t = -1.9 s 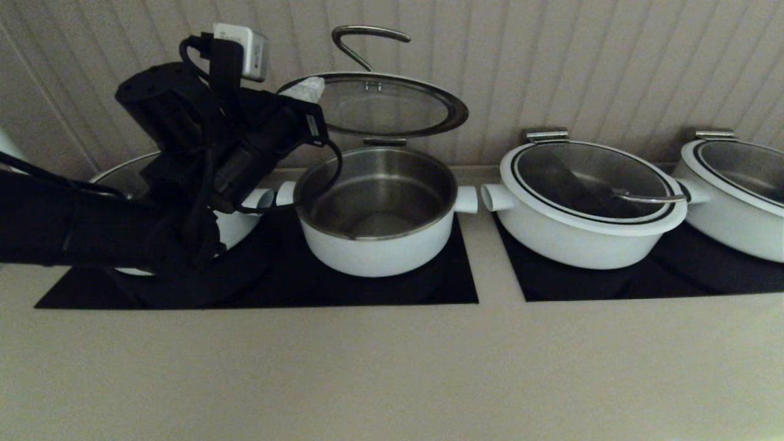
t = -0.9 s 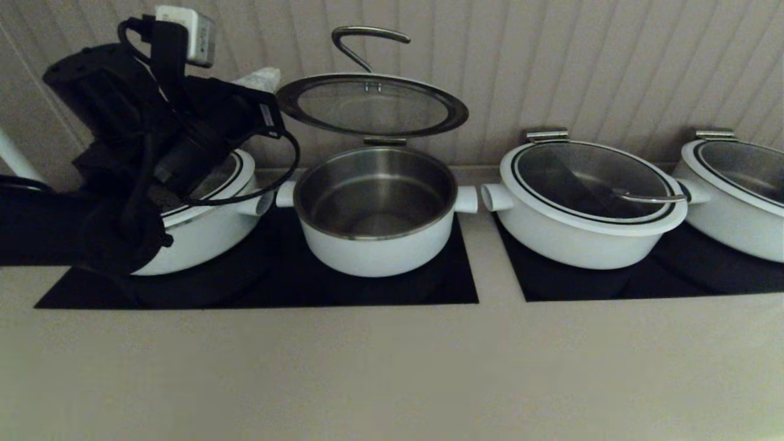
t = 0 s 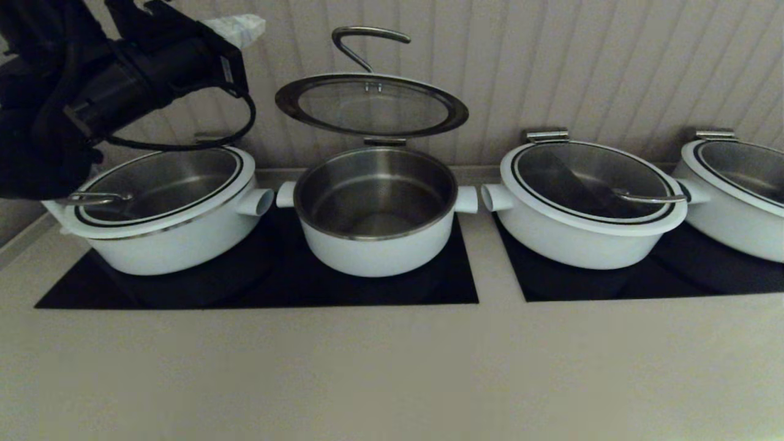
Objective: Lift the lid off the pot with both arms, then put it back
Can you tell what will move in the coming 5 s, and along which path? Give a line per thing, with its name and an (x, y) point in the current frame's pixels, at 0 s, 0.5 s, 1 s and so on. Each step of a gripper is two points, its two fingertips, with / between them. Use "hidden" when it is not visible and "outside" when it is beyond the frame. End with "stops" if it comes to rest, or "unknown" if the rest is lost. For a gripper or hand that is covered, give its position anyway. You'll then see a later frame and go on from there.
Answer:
glass pot lid with metal handle: (372, 99) (372, 98) (372, 98) (372, 98) (372, 98) (372, 98) (372, 99) (372, 100) (374, 111) (374, 116) (374, 120)
robot's left gripper: (260, 18)/(262, 19) (258, 14)/(260, 15) (289, 35)/(291, 36) (298, 50)/(300, 51) (302, 58)/(303, 59) (300, 56)/(302, 57) (297, 66)/(299, 67) (296, 67)/(298, 69) (302, 87)/(304, 88) (307, 95)/(309, 96) (308, 102)/(310, 104)

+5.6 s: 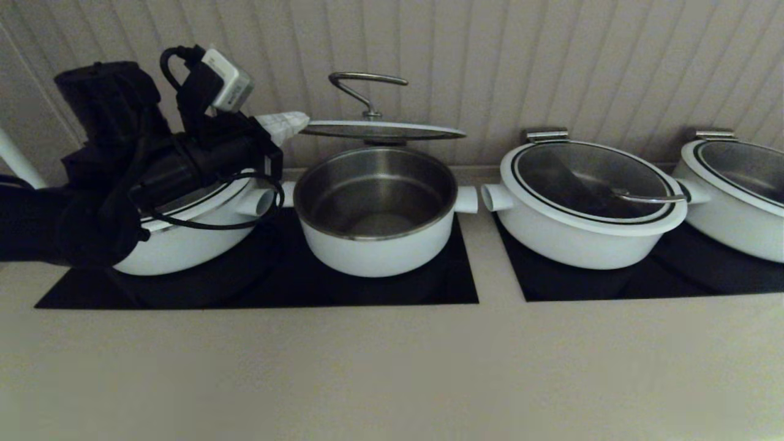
glass pot lid with metal handle: (374, 124) (374, 124) (374, 124) (374, 132) (374, 136) (374, 136) (374, 143) (374, 154) (374, 161) (374, 167) (374, 173)
robot's left gripper: (307, 115)/(308, 116) (309, 128)/(310, 129) (314, 129)/(315, 131) (312, 110)/(313, 112) (301, 109)/(303, 110) (307, 115)/(309, 116) (318, 130)/(319, 131) (319, 144)/(321, 145) (318, 156)/(320, 157) (320, 168)/(321, 169) (321, 172)/(323, 174)

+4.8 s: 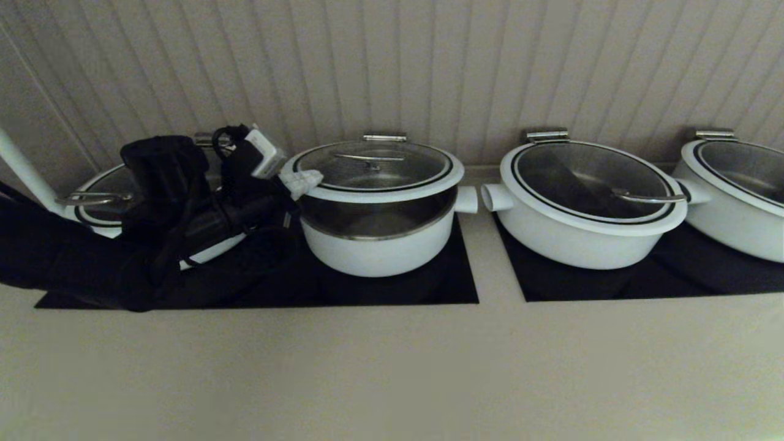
glass pot lid with metal handle: (374, 170) (375, 178) (375, 184) (375, 188) stops
robot's left gripper: (321, 172)/(322, 173) (323, 184)/(324, 185) (328, 195)/(329, 197) (329, 204)/(330, 206) (331, 211)/(332, 212) (330, 222)/(332, 223) (327, 224)/(329, 225) (318, 220)/(319, 221) (272, 219)/(273, 220) (152, 227)/(155, 228) (87, 290)/(90, 290)

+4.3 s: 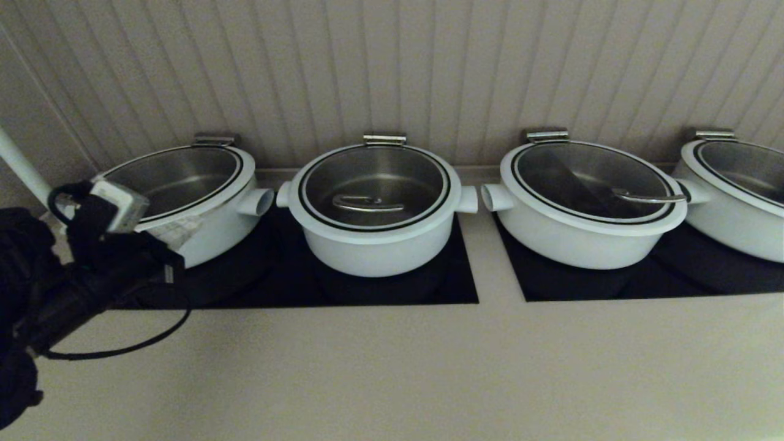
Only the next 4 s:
robot's left gripper: (201, 218)/(203, 219) (102, 270)/(105, 270) (59, 323)/(63, 323) (47, 432)/(51, 432) outside outside stops

